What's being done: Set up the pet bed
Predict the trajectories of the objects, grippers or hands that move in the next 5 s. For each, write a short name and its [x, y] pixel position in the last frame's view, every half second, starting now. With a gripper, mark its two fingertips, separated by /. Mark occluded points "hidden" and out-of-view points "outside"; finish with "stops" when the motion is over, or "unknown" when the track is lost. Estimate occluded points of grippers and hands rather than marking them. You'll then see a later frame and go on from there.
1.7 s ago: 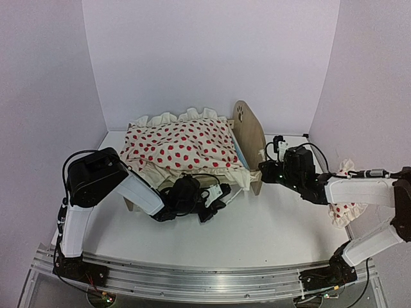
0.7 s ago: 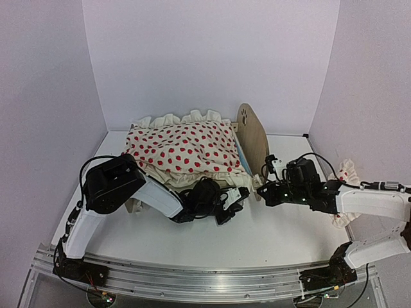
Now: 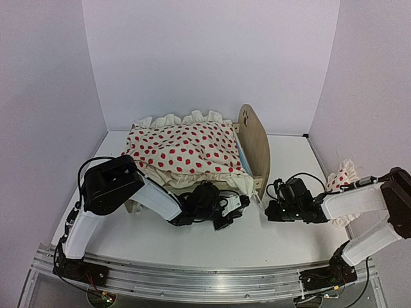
strawberry-print ruffled mattress cushion: [185, 151] [185, 151] [185, 151] [185, 151] [185, 151] [188, 152] [193, 150] [195, 149] [193, 153] stops
robot's left gripper: [240, 216]/[240, 216] [239, 218]/[239, 220] [220, 227]/[220, 240] [165, 169]/[172, 190] [141, 170]/[149, 190] [143, 181]/[147, 197] [146, 179]/[146, 179] [139, 148]/[140, 148] [138, 172]/[138, 172] stops
robot's right gripper: [266, 212]/[268, 212] [264, 210]/[268, 211] [278, 195]/[290, 199] [235, 154]/[254, 154] [232, 169]/[249, 168] [238, 173]/[238, 173] [254, 161]/[255, 161] [254, 161]/[254, 160] [253, 161]/[255, 161] [250, 149]/[263, 147] [213, 182]/[223, 178]

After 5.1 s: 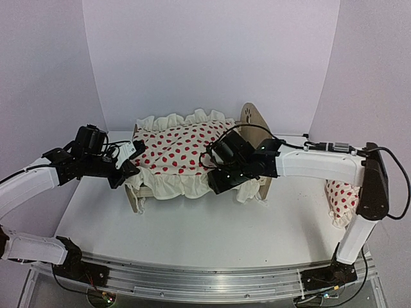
strawberry-print ruffled mattress cushion: [193, 155] [192, 154] [192, 157] [193, 159] [193, 160] [193, 161] [192, 161] [195, 158] [200, 154] [204, 149] [205, 148]
wooden pet bed frame: [202, 158] [202, 158] [202, 158] [202, 158] [202, 158] [202, 158] [202, 158] [203, 156] [205, 151] [207, 147] [208, 146]
robot's left gripper: [138, 171]/[138, 171] [138, 170]/[138, 171] [139, 169]/[140, 170] [142, 171]/[142, 171] [141, 174]/[146, 187] [157, 175]/[159, 191] [157, 177]/[160, 193] [163, 189]/[163, 192] [174, 174]/[175, 176] [178, 169]/[179, 171] [178, 168]/[179, 170]
robot's right gripper: [210, 184]/[223, 179] [218, 175]/[226, 172] [231, 168]/[231, 167] [235, 190]/[235, 190] [229, 190]/[242, 186] [231, 181]/[245, 178] [234, 188]/[247, 185] [219, 195]/[231, 191] [172, 210]/[183, 201] [162, 201]/[172, 196] [150, 189]/[162, 185]

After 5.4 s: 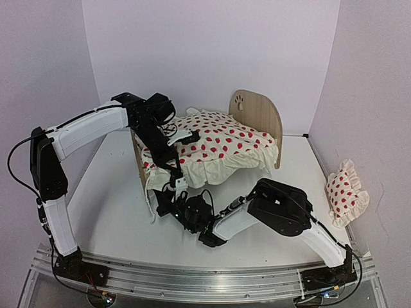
strawberry-print ruffled mattress cushion: [205, 148] [202, 148] [200, 150] [199, 149] [198, 149] [196, 149] [197, 149] [198, 149] [201, 150] stops
robot's left gripper: [178, 168]/[180, 170] [176, 174]/[177, 177] [176, 180]/[177, 183] [171, 170]/[173, 182] [166, 164]/[162, 184] [154, 214]/[153, 226] [157, 217]/[157, 217] [169, 178]/[169, 178] [178, 187]/[178, 187] [181, 198]/[182, 198] [187, 193]/[188, 201]
robot's right gripper: [156, 185]/[157, 185] [174, 207]/[174, 206] [170, 215]/[171, 214] [161, 208]/[161, 208] [169, 211]/[170, 211] [170, 211]/[171, 211] [172, 210]/[173, 210] [173, 211]/[173, 211] [173, 220]/[173, 220] [173, 217]/[173, 216] [173, 216]/[173, 216]

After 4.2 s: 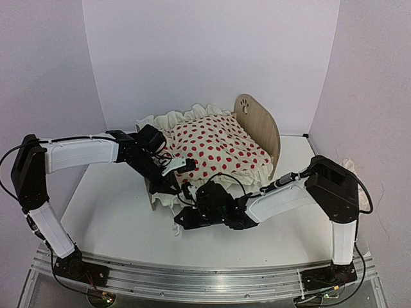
robot's left gripper: [180, 194]/[180, 194] [184, 194]/[184, 195] [185, 189]/[188, 202] [165, 167]/[165, 183] [158, 209]/[159, 223] [164, 204]/[171, 211] [164, 212]/[174, 220] [174, 209]/[179, 213] [173, 210]/[174, 210] [156, 220]/[156, 220] [152, 216]/[152, 216]
robot's right gripper: [175, 220]/[176, 220] [172, 216]/[173, 216] [172, 214]/[172, 214] [174, 216]/[174, 216] [172, 215]/[173, 215] [172, 209]/[173, 209] [172, 206]/[172, 206] [172, 206]/[172, 206] [180, 210]/[180, 210] [174, 226]/[175, 226] [165, 220]/[170, 220]

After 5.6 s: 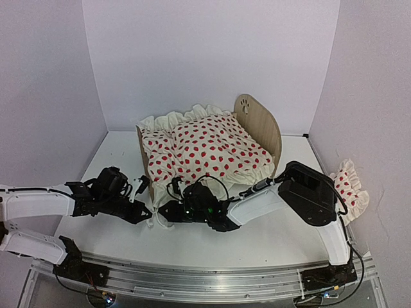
robot's left gripper: [150, 215]/[150, 215] [150, 215]/[150, 216] [150, 215]/[150, 215] [150, 215]/[150, 215] [149, 215]/[150, 215] [149, 215]/[150, 215] [149, 215]/[150, 215] [149, 215]/[150, 215] [149, 214]/[150, 215] [159, 201]/[160, 202] [161, 208]/[161, 209]
robot's right gripper: [160, 210]/[162, 211] [158, 208]/[162, 208] [157, 200]/[162, 200] [157, 212]/[162, 212] [157, 203]/[162, 203] [161, 203]/[161, 203] [157, 201]/[161, 201] [159, 200]/[159, 200] [164, 202]/[164, 202] [165, 206]/[165, 206] [171, 204]/[171, 204]

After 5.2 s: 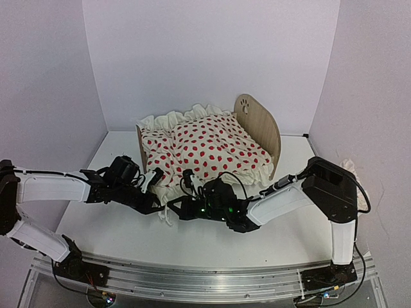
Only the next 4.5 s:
robot's right gripper: [169, 205]/[169, 205] [160, 207]/[160, 207] [165, 214]/[168, 214] [176, 210]/[177, 210] [169, 207]/[170, 207] [169, 197]/[170, 196] [169, 185]/[171, 184] [168, 181]/[172, 179] [175, 178]/[181, 176] [183, 195]/[186, 194]

